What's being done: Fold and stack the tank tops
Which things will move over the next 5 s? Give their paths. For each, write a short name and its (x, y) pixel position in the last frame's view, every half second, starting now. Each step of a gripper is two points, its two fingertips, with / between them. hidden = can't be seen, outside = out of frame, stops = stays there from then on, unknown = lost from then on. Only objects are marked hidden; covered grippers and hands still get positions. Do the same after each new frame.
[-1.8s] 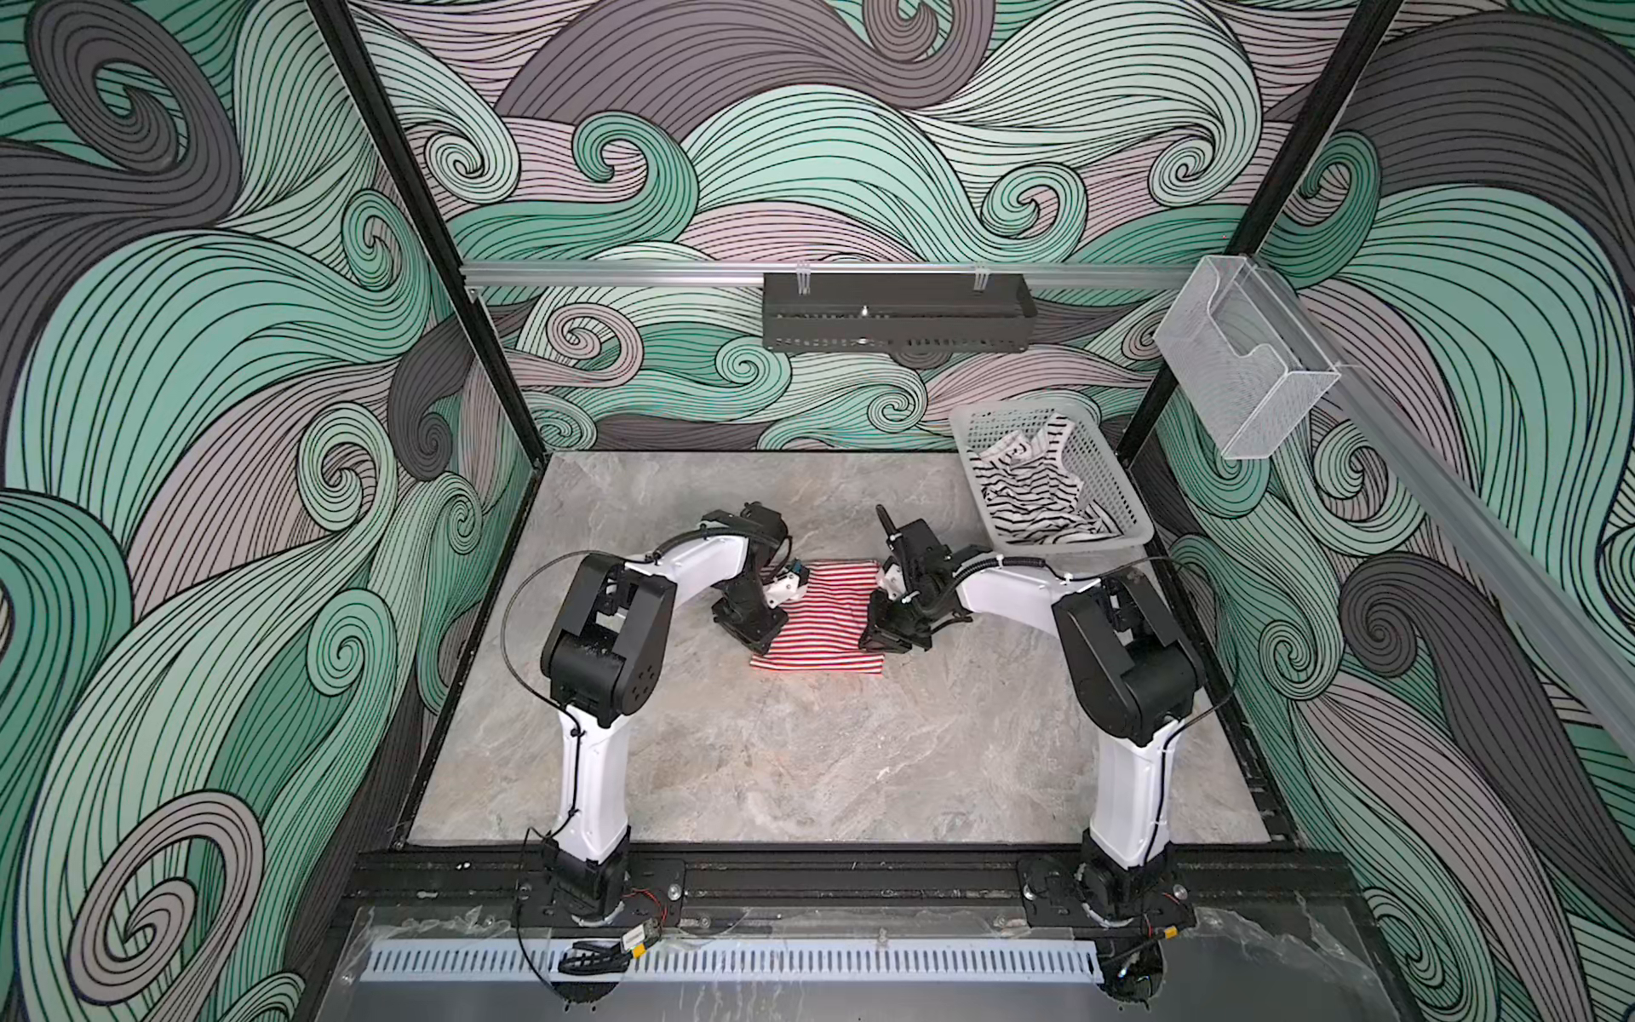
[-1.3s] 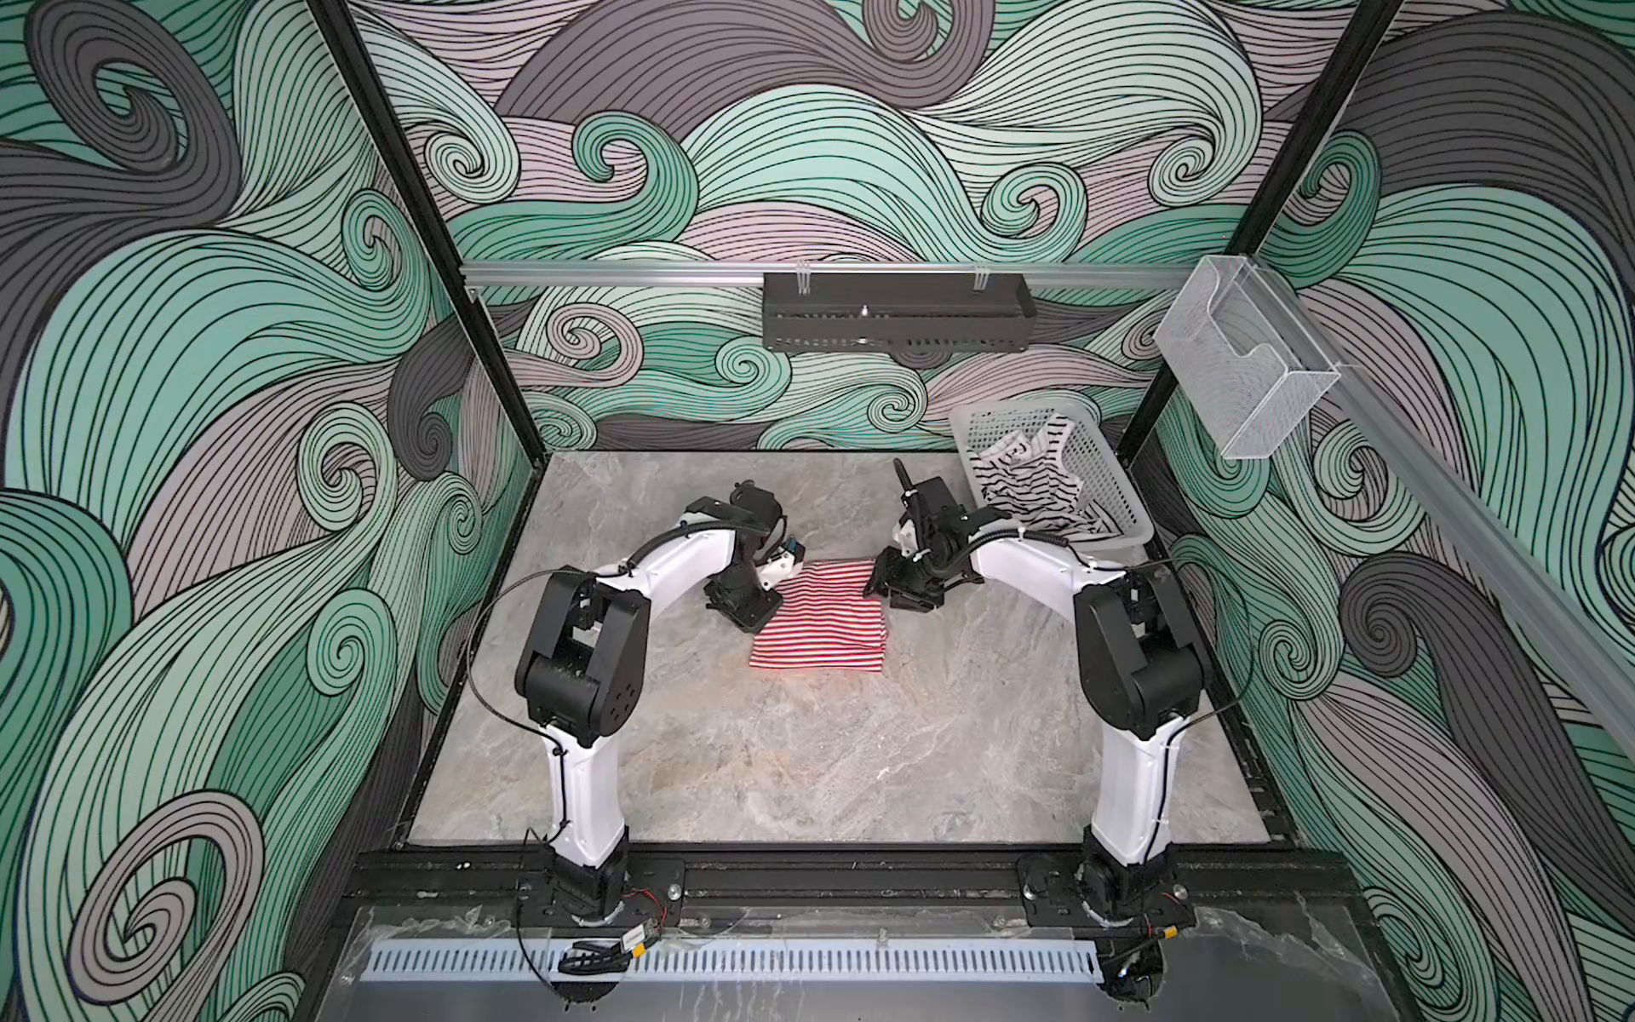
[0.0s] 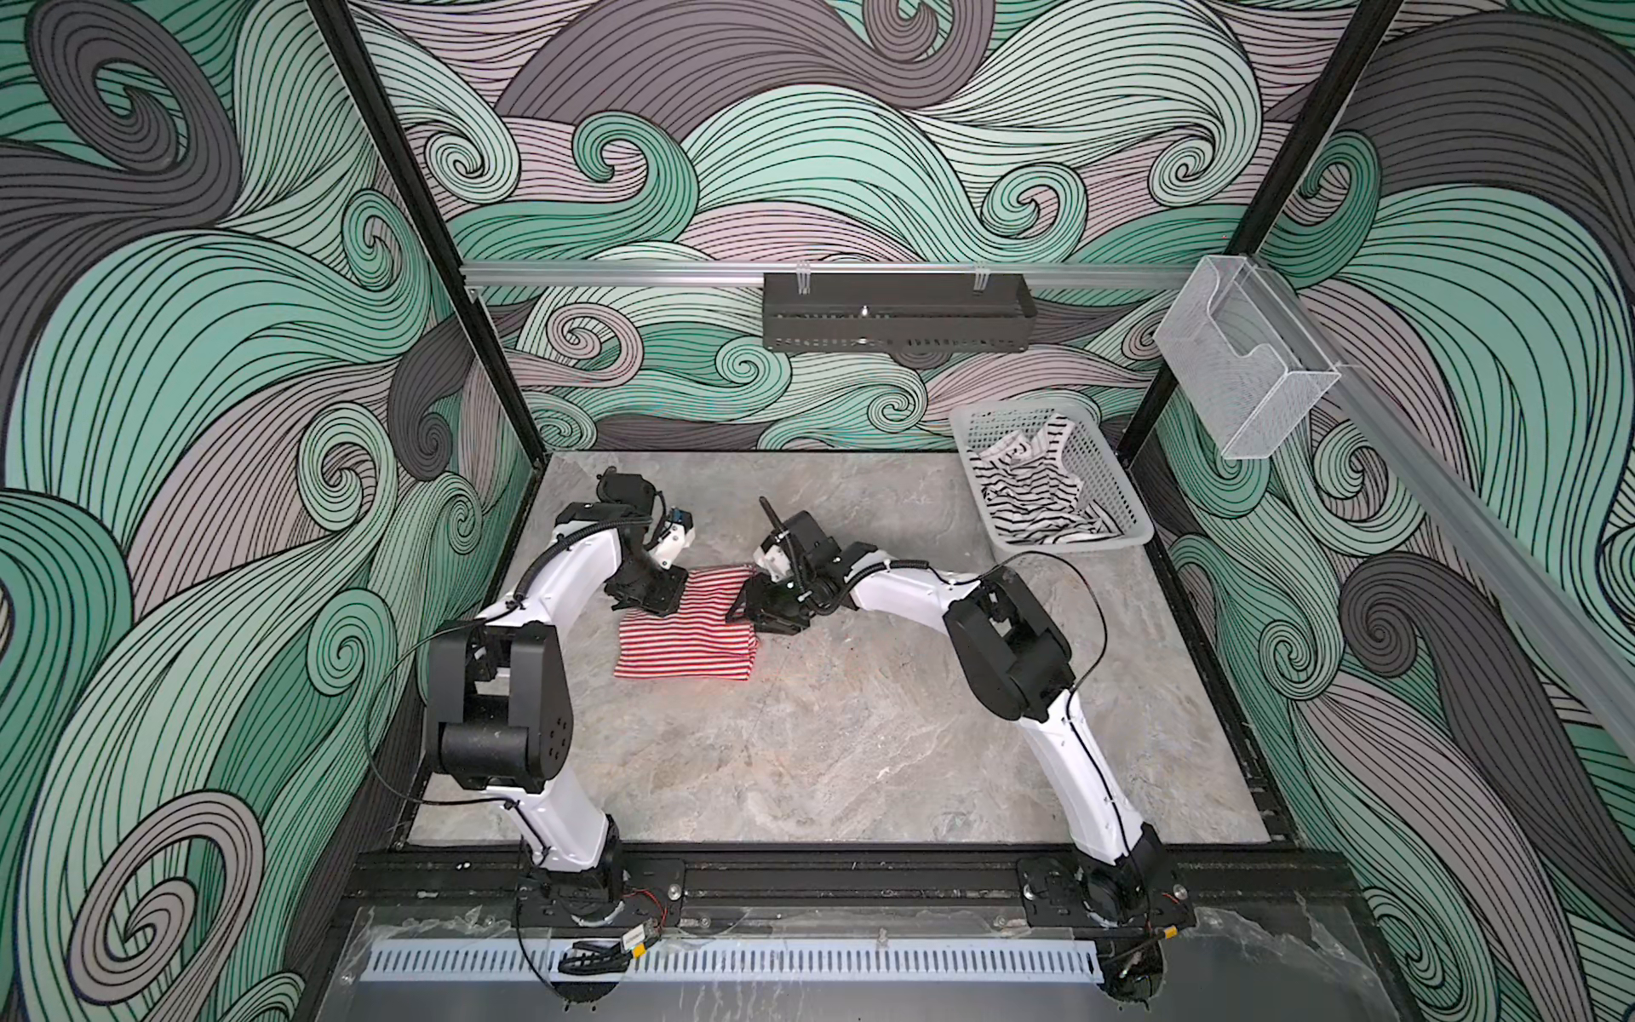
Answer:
red and white striped tank top: (690, 623) (688, 625) (685, 626) (652, 625) (607, 622) (583, 623) stops
black and white striped tank top: (1037, 488) (1037, 488) (1037, 488) (1037, 488) (1037, 488) (1038, 489) (1039, 492) (1043, 493) (1045, 493) (1066, 468) (1011, 454)
left gripper: (662, 616)/(680, 593) (705, 625)/(725, 602) (748, 634)/(770, 611) (723, 632)/(746, 608) (678, 624)/(700, 598) (660, 625)/(679, 599) (670, 615)/(684, 587) (682, 622)/(695, 594) stops
right gripper: (736, 598)/(731, 621) (797, 603)/(806, 626) (859, 607)/(882, 630) (868, 608)/(896, 631) (866, 604)/(894, 627) (906, 567)/(932, 589) (1007, 488)/(1028, 509) (1045, 492)/(1061, 512) (1065, 519)/(1073, 529) (1078, 436)/(1084, 444) (1029, 369)/(1034, 378)

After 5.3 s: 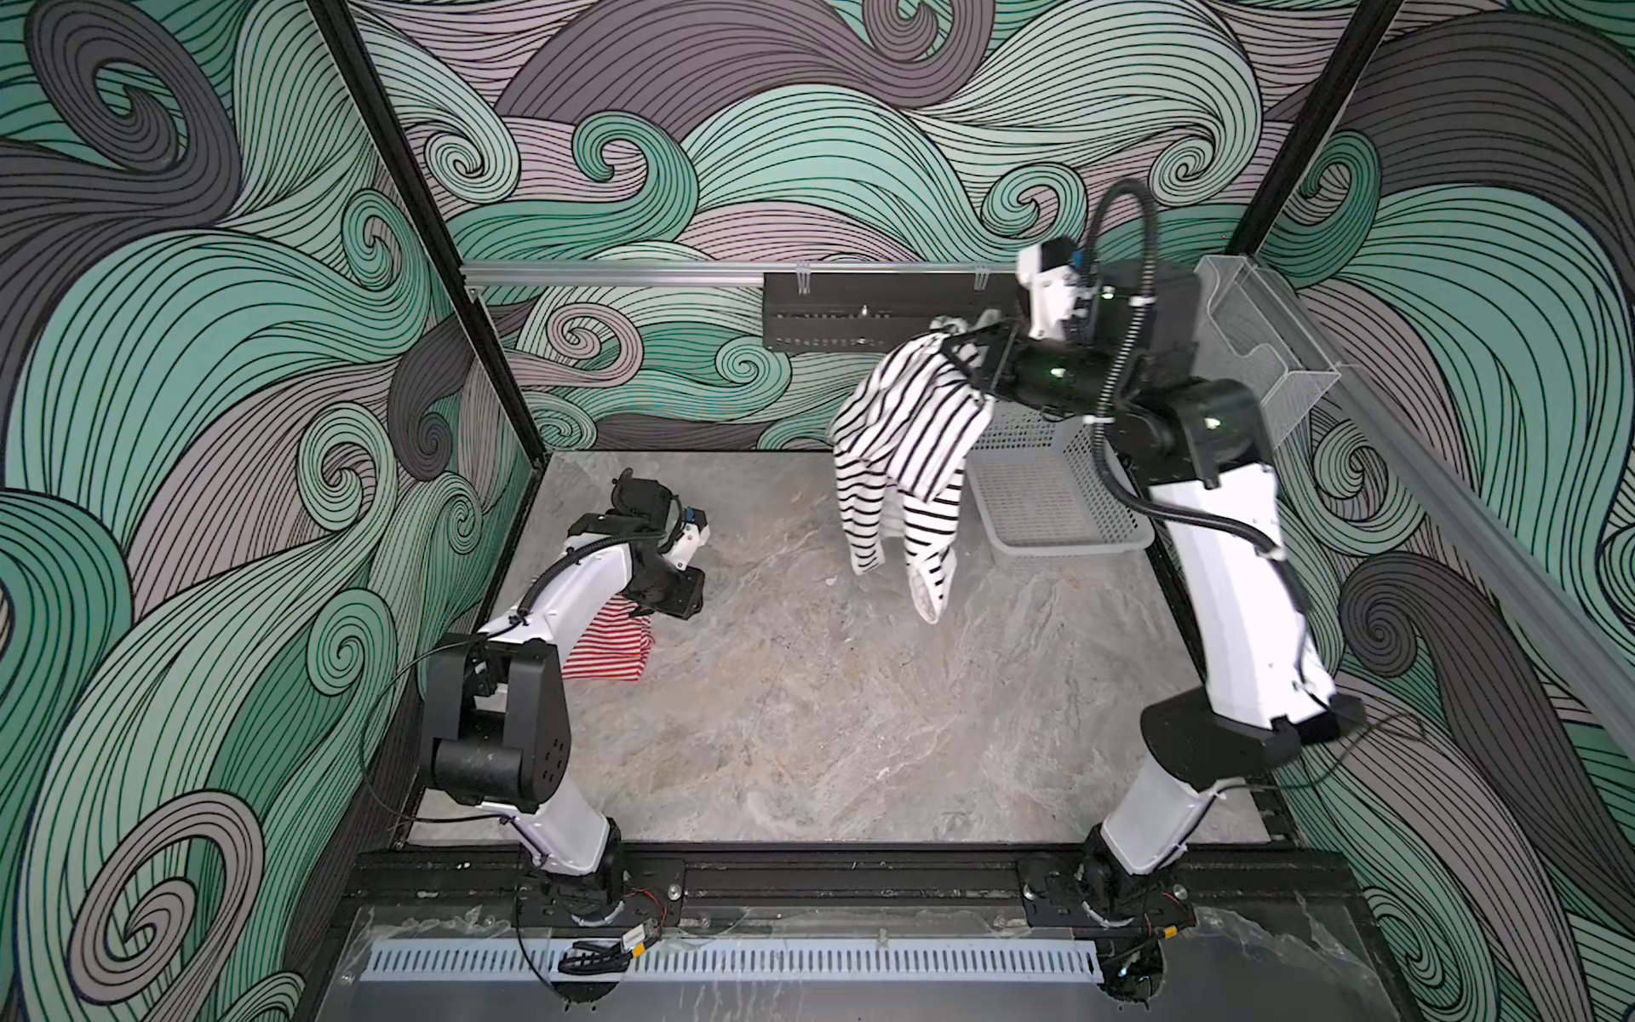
black and white striped tank top: (910, 457) (824, 445) (844, 573) (864, 626) (869, 632) (846, 626) (822, 620) stops
left gripper: (690, 618)/(703, 588) (686, 614)/(698, 586) (721, 623)/(734, 595) (784, 661)/(795, 635) (805, 667)/(816, 639) (766, 643)/(782, 617) (728, 618)/(748, 595) (716, 632)/(733, 606) (704, 648)/(719, 620) stops
right gripper: (943, 345)/(948, 355) (851, 381)/(854, 391) (880, 576)/(889, 589) (894, 648)/(910, 659) (916, 643)/(923, 664) (922, 640)/(925, 663) (929, 637)/(927, 662) (906, 660)/(905, 684) (911, 681)/(914, 709) (917, 689)/(922, 717) (916, 700)/(921, 725)

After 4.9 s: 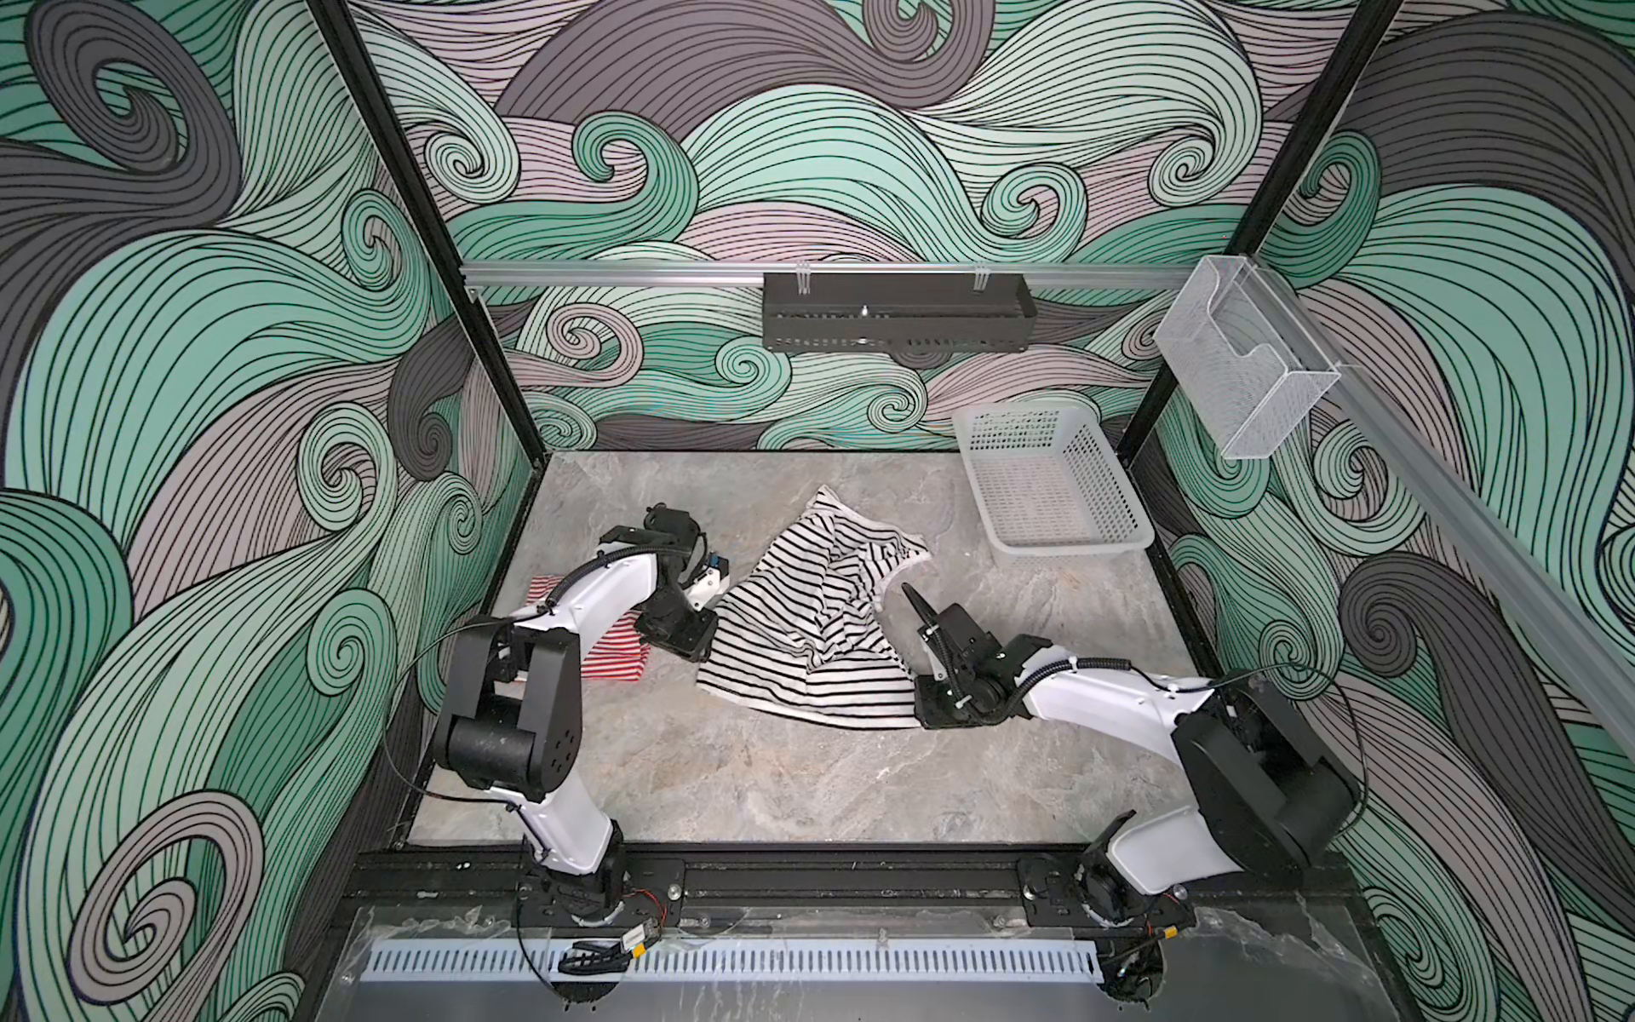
black and white striped tank top: (815, 618) (815, 618) (815, 616) (799, 596) (779, 555) (799, 579) (823, 611) (824, 612) (825, 613) (798, 614) (805, 621)
left gripper: (700, 659)/(715, 631) (708, 667)/(720, 639) (705, 685)/(718, 659) (654, 614)/(667, 589) (666, 636)/(672, 619) (689, 647)/(694, 630) (711, 654)/(716, 634) (715, 656)/(721, 642) (719, 658)/(726, 649) (681, 612)/(697, 599) (707, 640)/(730, 623)
right gripper: (917, 700)/(922, 726) (912, 698)/(915, 723) (896, 677)/(899, 689) (839, 590)/(841, 598) (759, 473)/(762, 481) (853, 563)/(854, 573) (965, 677)/(965, 690) (958, 674)/(957, 692) (950, 670)/(948, 694) (917, 688)/(920, 711) (915, 705)/(920, 722)

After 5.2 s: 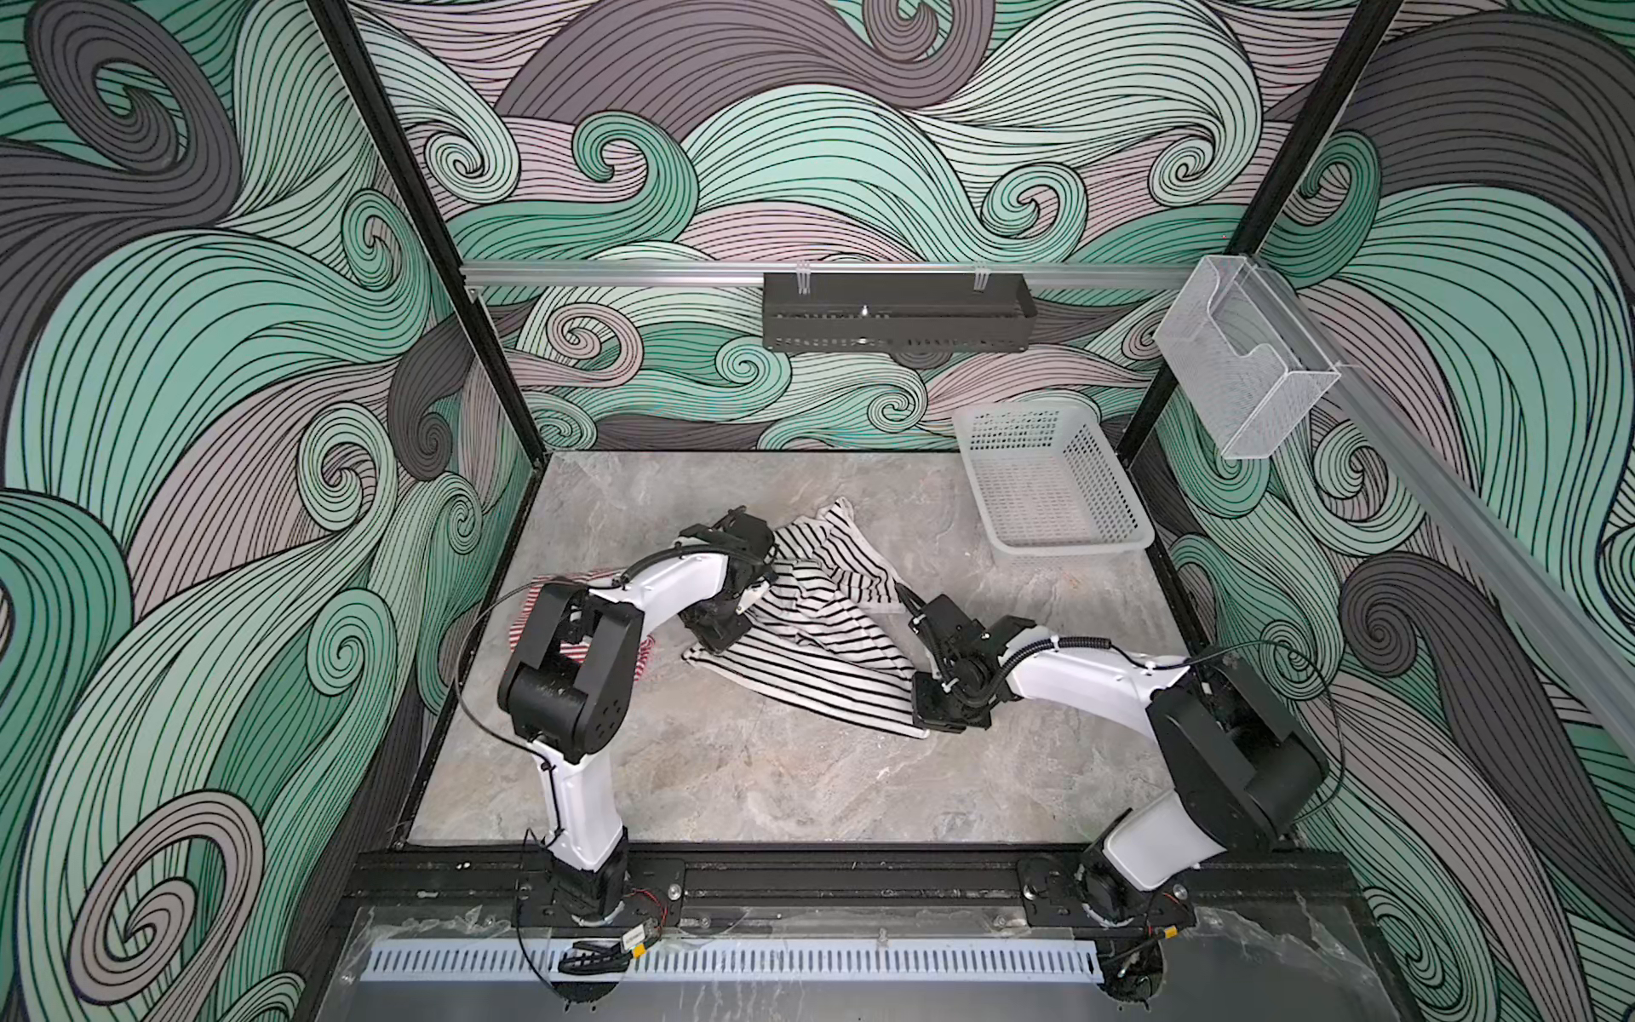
black and white striped tank top: (807, 623) (802, 623) (802, 623) (802, 623) (806, 614) (825, 570) (835, 548) (837, 542) (811, 462) (817, 458) (826, 561)
left gripper: (715, 649)/(741, 631) (672, 644)/(690, 620) (673, 658)/(681, 640) (680, 656)/(682, 649) (677, 633)/(679, 627) (662, 526)/(662, 519) (611, 445)/(611, 436) (602, 393)/(602, 384) (627, 357)/(627, 349) (643, 467)/(643, 459) (679, 644)/(681, 636)
right gripper: (915, 710)/(920, 726) (910, 708)/(913, 721) (907, 708)/(910, 718) (907, 708)/(910, 718) (917, 681)/(920, 691) (968, 549)/(971, 557) (1052, 475)/(1054, 486) (1063, 408)/(1064, 419) (983, 357)/(984, 365) (973, 476)/(974, 483) (960, 645)/(960, 653)

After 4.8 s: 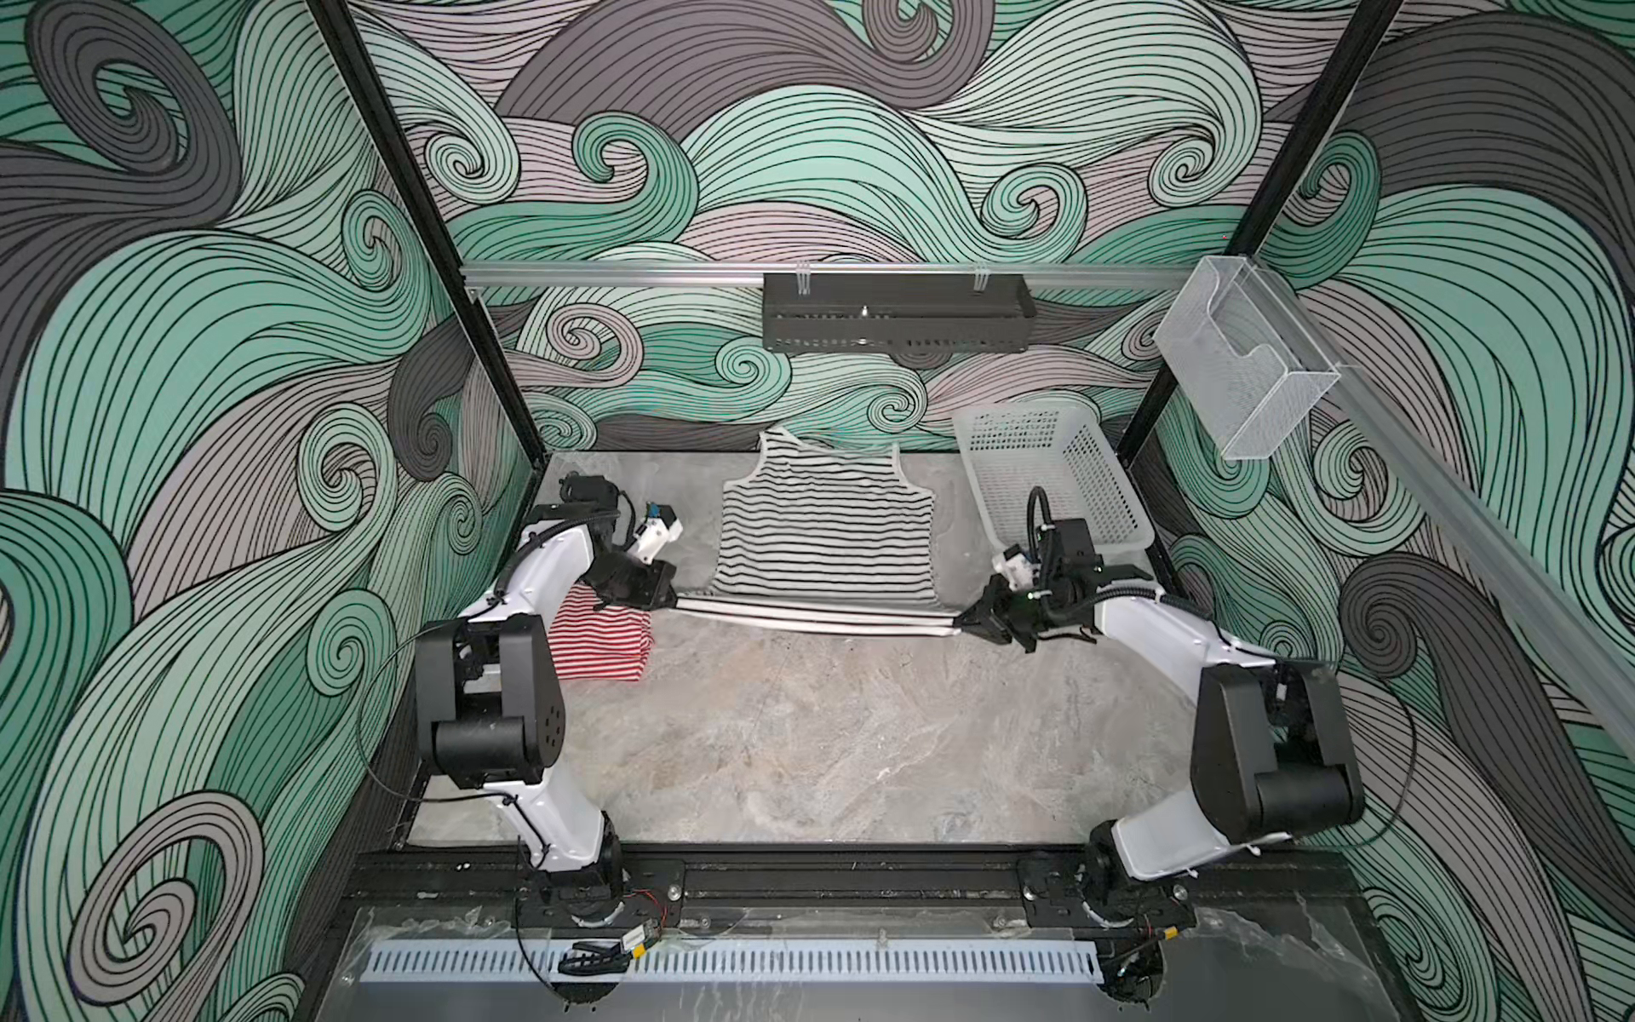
black and white striped tank top: (825, 539) (827, 587) (828, 604) (828, 611) (833, 611) (850, 614) (861, 617) (863, 620) (865, 633) (865, 649) (862, 650)
left gripper: (674, 606)/(674, 598) (684, 687)/(689, 679) (673, 703)/(686, 681) (686, 678)/(705, 652) (706, 637)/(726, 614) (692, 626)/(714, 603) (695, 610)/(718, 587) (735, 584)/(758, 563) (740, 611)/(763, 592) (731, 638)/(754, 619) (745, 600)/(768, 580)
right gripper: (955, 616)/(955, 623) (965, 678)/(965, 686) (966, 697)/(978, 715) (950, 706)/(962, 728) (929, 697)/(937, 717) (925, 663)/(942, 682) (920, 648)/(943, 667) (913, 670)/(936, 689) (932, 665)/(956, 685) (952, 624)/(977, 643) (939, 578)/(963, 596)

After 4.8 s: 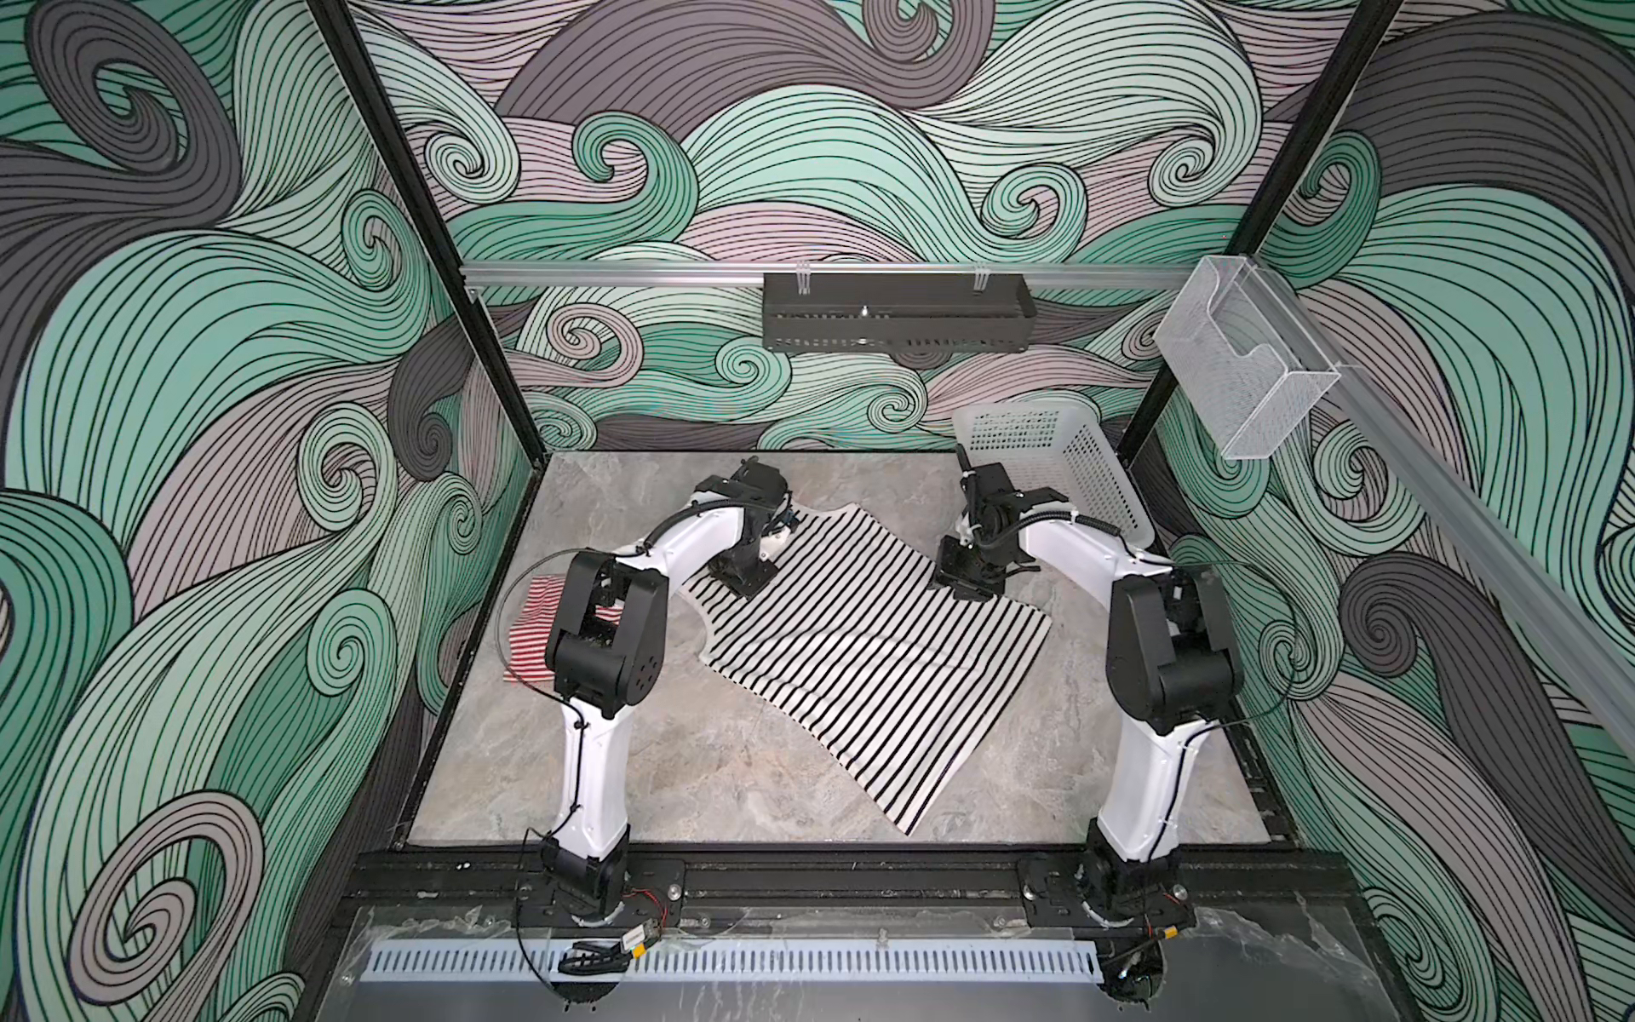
white plastic basket: (1053, 478) (1068, 479) (1083, 480) stops
left gripper: (746, 595)/(769, 575) (742, 609)/(765, 589) (739, 623)/(762, 603) (756, 582)/(779, 561) (754, 589)/(775, 568) (744, 609)/(765, 589) (736, 613)/(759, 592) (728, 631)/(752, 608) (743, 714)/(772, 692) (761, 731)/(794, 710) (758, 732)/(794, 710)
right gripper: (935, 577)/(958, 595) (948, 580)/(972, 596) (961, 582)/(986, 598) (932, 670)/(958, 686) (945, 666)/(971, 683) (961, 634)/(987, 655) (965, 612)/(992, 636) (979, 653)/(1009, 682) (1006, 713)/(1033, 744) (1023, 725)/(1046, 753) (1021, 723)/(1044, 752)

